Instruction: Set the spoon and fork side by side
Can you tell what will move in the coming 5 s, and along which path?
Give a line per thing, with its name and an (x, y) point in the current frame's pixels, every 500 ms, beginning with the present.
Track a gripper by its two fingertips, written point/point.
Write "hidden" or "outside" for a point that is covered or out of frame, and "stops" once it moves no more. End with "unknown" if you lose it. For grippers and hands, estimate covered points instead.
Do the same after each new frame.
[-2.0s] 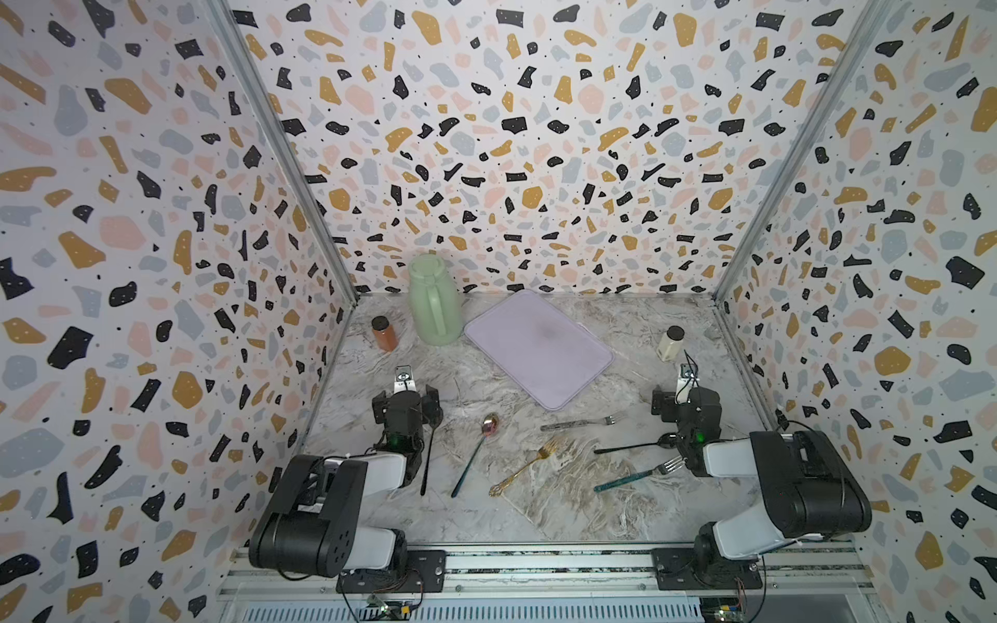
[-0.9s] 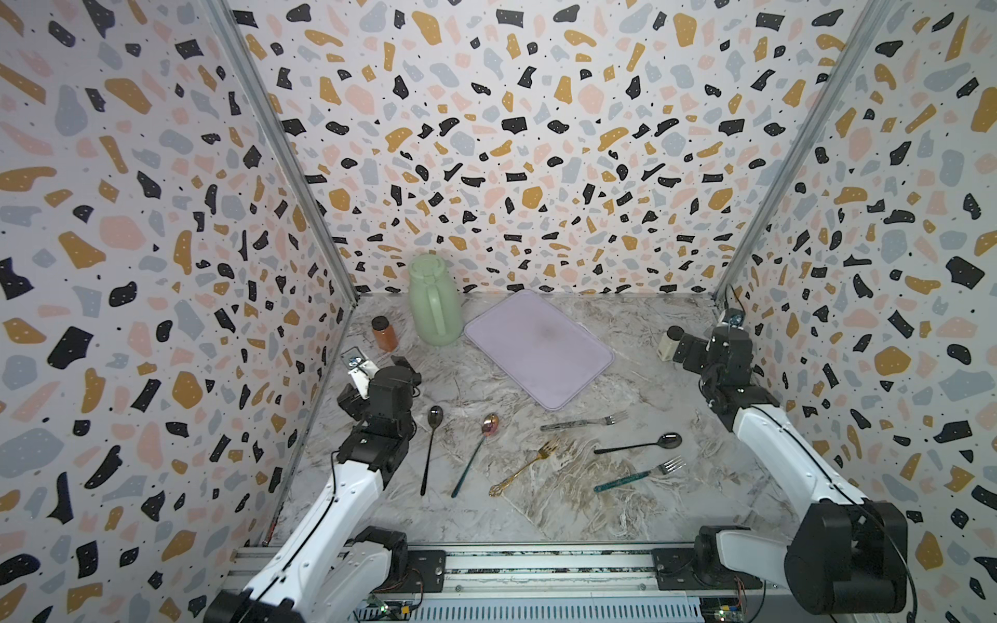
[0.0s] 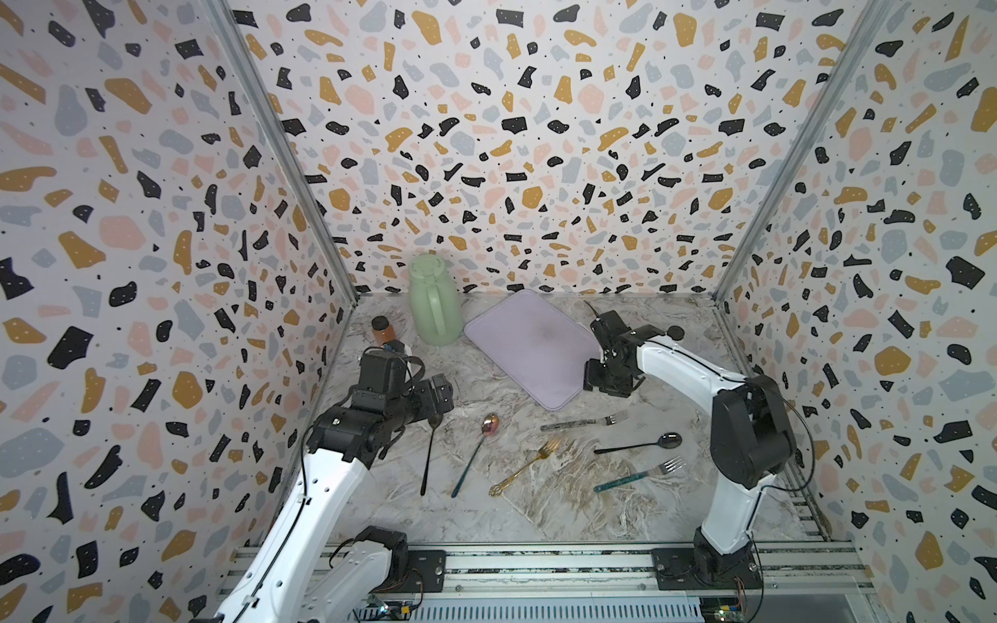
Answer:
lavender tray: (537, 347) (537, 347) (537, 347) (528, 358) (530, 374) (535, 384) (538, 392) (538, 399) stops
iridescent spoon with blue handle: (475, 455) (475, 455) (475, 455) (475, 455) (475, 455) (474, 463) (473, 472) (470, 480) stops
silver fork: (581, 422) (581, 422) (581, 422) (581, 422) (583, 427) (583, 435) (583, 443) (582, 449) stops
robot's left gripper: (409, 401)/(451, 388) (427, 406)/(466, 395) (465, 413)/(504, 412) (460, 410)/(501, 409) (458, 429)/(498, 428) (460, 442)/(500, 443) (461, 446)/(501, 448) (467, 449)/(507, 454) stops
robot's right gripper: (586, 387)/(609, 392) (577, 388)/(597, 391) (578, 389)/(590, 391) (586, 390)/(591, 390) (594, 390)/(598, 390) (601, 393)/(604, 393) (603, 402)/(607, 401) (604, 408)/(607, 408) (603, 410)/(608, 409) (603, 412)/(611, 412) (606, 417)/(610, 417)

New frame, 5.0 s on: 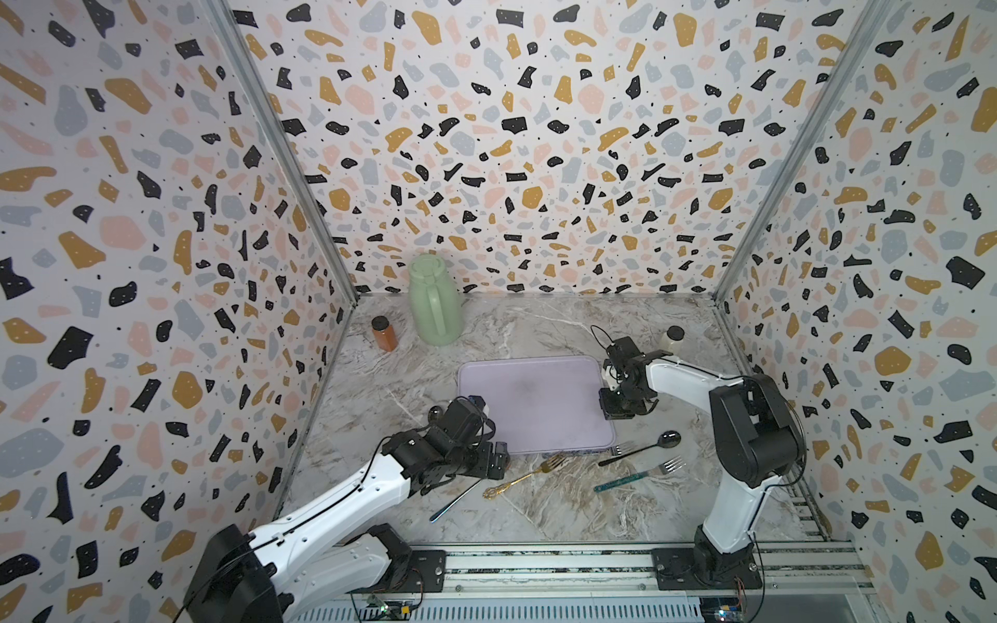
teal-handled fork: (639, 475) (639, 475) (639, 475) (636, 476) (634, 477) (635, 478) (639, 482) (628, 463) (565, 403) (498, 380) (479, 399)
robot's left gripper: (468, 455)/(508, 460) (469, 458)/(508, 463) (525, 442)/(561, 468) (594, 471)/(608, 496) (607, 482)/(613, 499) (610, 488)/(613, 496) (613, 495)/(614, 500) (614, 477)/(616, 481) (559, 418)/(562, 421) (493, 405)/(497, 406) (472, 429)/(476, 429)
robot's right gripper: (606, 418)/(610, 417) (606, 423)/(617, 422) (620, 395)/(641, 396) (651, 407)/(673, 413) (652, 407)/(673, 412) (652, 406)/(674, 411) (659, 400)/(681, 407) (666, 395)/(688, 402) (668, 390)/(691, 399) (650, 401)/(672, 409) (627, 408)/(649, 414)

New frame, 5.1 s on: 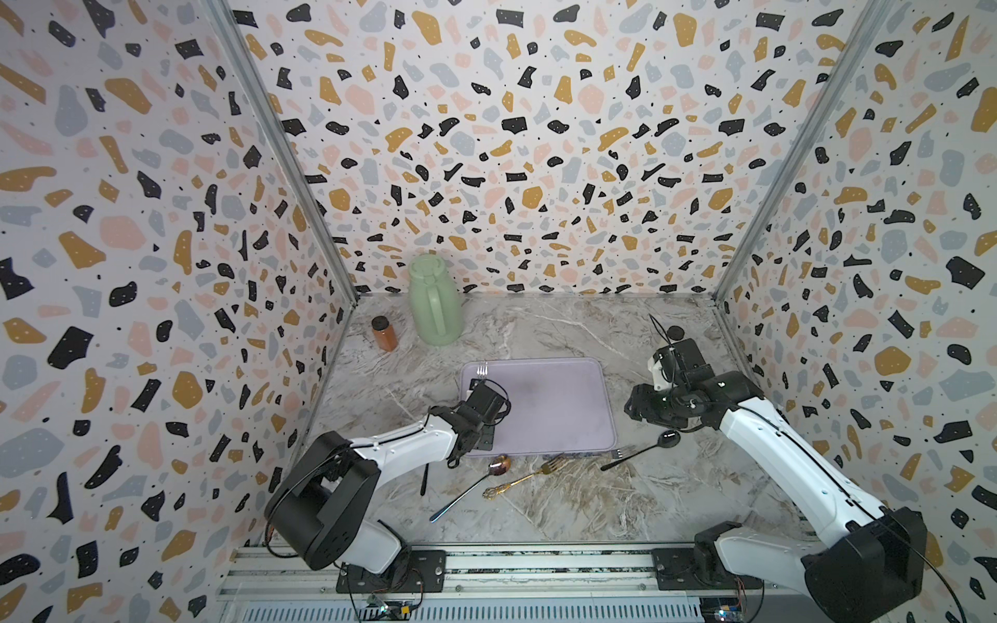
black spoon: (642, 450) (642, 450) (642, 450) (642, 450) (642, 450) (643, 452) (654, 460) (653, 450) (653, 450) (649, 437) (614, 387)
robot's left gripper: (472, 431)/(476, 431) (470, 434)/(474, 434) (465, 431)/(477, 432) (460, 401)/(478, 400) (460, 405)/(481, 405) (460, 403)/(484, 403) (460, 403)/(484, 404) (459, 403)/(484, 404) (462, 406)/(486, 407) (462, 406)/(486, 407) (450, 402)/(474, 402)
robot's right gripper: (625, 409)/(647, 414) (625, 408)/(648, 414) (628, 409)/(652, 415) (646, 437)/(674, 445) (643, 448)/(664, 455) (642, 450)/(659, 454) (652, 446)/(655, 447) (646, 436)/(656, 437) (648, 450)/(655, 451) (653, 439)/(654, 439) (615, 383)/(617, 383)

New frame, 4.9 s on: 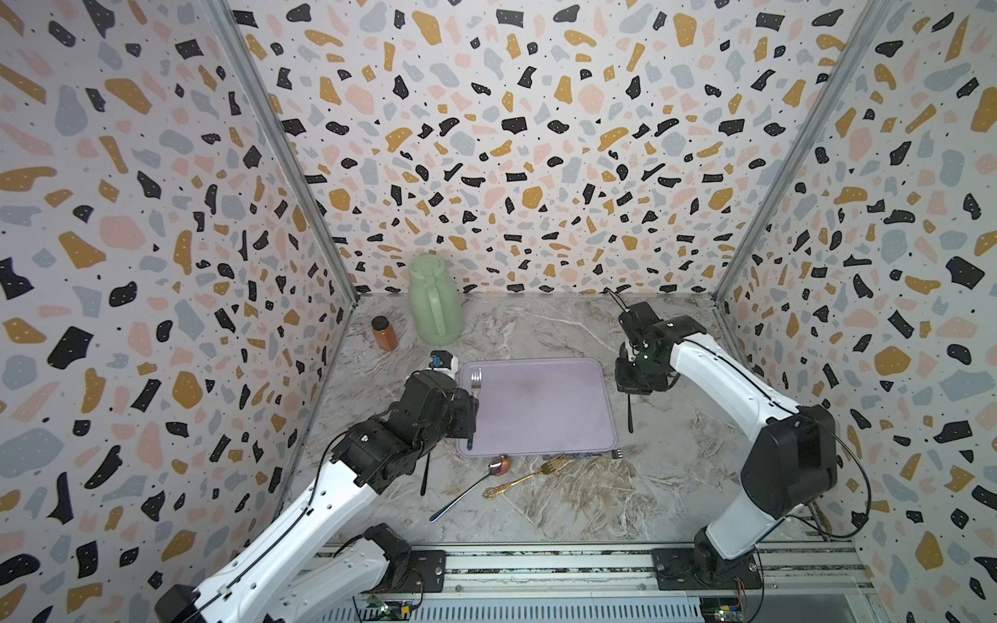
black spoon: (628, 391) (558, 369) (512, 398) (500, 403) (495, 405) (492, 407) stops
robot's left gripper: (453, 402)/(477, 403) (431, 407)/(457, 407) (423, 412)/(450, 412) (423, 414)/(449, 414) (422, 414)/(449, 414) (422, 415)/(449, 414) (424, 416)/(452, 415) (425, 416)/(453, 416) (453, 433)/(479, 435) (512, 464)/(530, 478) (514, 471)/(528, 485)
robot's right gripper: (627, 391)/(629, 391) (557, 371)/(558, 371) (510, 402)/(511, 402) (495, 411)/(497, 411) (488, 411)/(495, 411) (487, 411)/(493, 411) (488, 411)/(492, 411) (480, 411)/(488, 412) (519, 381)/(529, 381) (572, 398)/(585, 396) (575, 396)/(590, 395)

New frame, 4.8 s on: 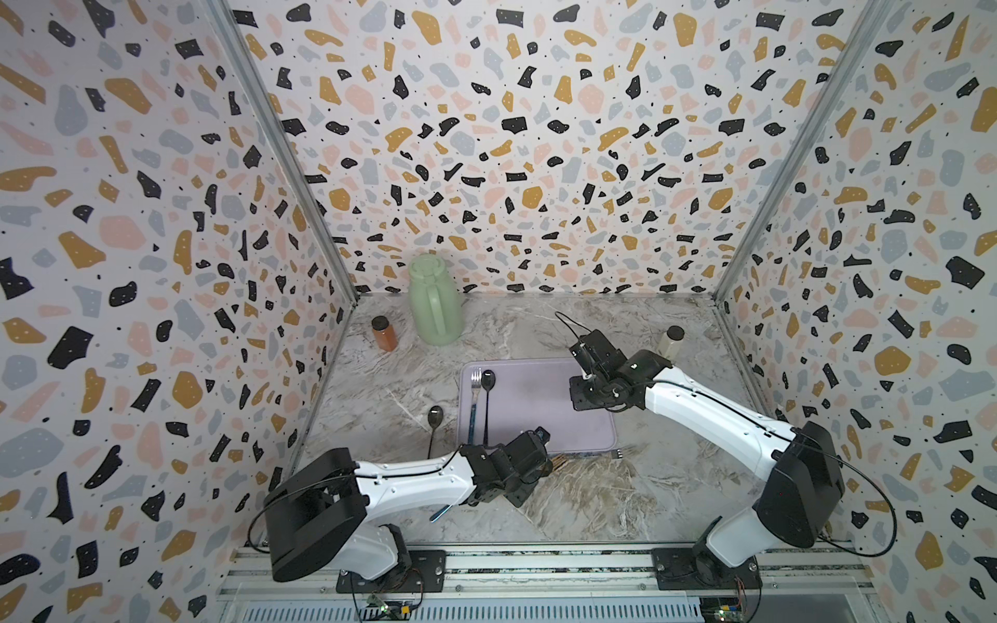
gold fork: (525, 477) (527, 480) (530, 484) (537, 476) (528, 435) (519, 401) stops
iridescent spoon with blue handle: (470, 487) (470, 487) (470, 487) (470, 487) (470, 487) (470, 487) (470, 487) (470, 487) (472, 489) (480, 498) (489, 505)
robot's left gripper: (515, 471)/(528, 482) (517, 473)/(529, 485) (530, 486)/(532, 488) (536, 478)/(537, 479) (520, 416)/(521, 416) (520, 402)/(521, 402) (512, 404)/(524, 403) (475, 421)/(498, 421) (454, 485)/(482, 486) (477, 499)/(491, 503) (489, 501)/(491, 502)
robot's right gripper: (574, 397)/(588, 395) (575, 397)/(589, 395) (574, 396)/(589, 395) (578, 396)/(593, 395) (599, 390)/(614, 390) (595, 396)/(610, 396) (593, 397)/(608, 398) (589, 406)/(605, 408) (579, 412)/(596, 413) stops

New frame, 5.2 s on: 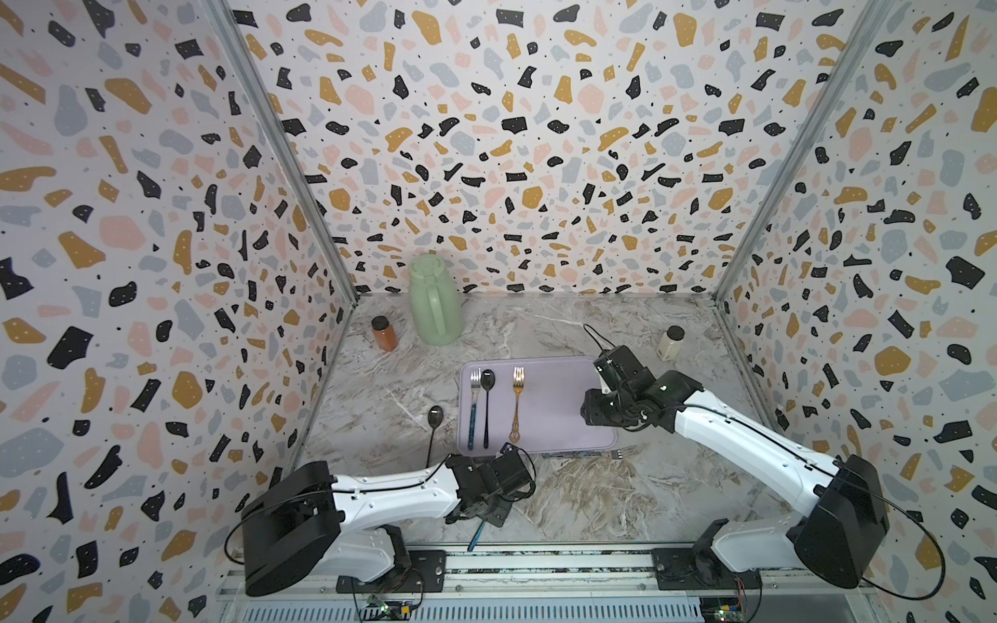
iridescent spoon with blue handle: (492, 506) (509, 472) (527, 417) (535, 403) stops
robot's left gripper: (493, 503)/(494, 504) (509, 471)/(510, 471) (526, 415)/(527, 415) (537, 402)/(538, 402) (538, 406)/(539, 406) (531, 402)/(542, 401) (501, 407)/(516, 408) (510, 431)/(525, 433) (515, 433)/(530, 436) (518, 433)/(533, 436) (535, 428)/(559, 439)
robot's right gripper: (581, 412)/(598, 413) (590, 408)/(607, 409) (613, 410)/(632, 412) (616, 412)/(636, 414) (617, 413)/(636, 415) (612, 415)/(631, 418) (615, 444)/(638, 448) (626, 452)/(645, 455) (626, 453)/(636, 456) (630, 444)/(631, 445) (633, 427)/(634, 427)

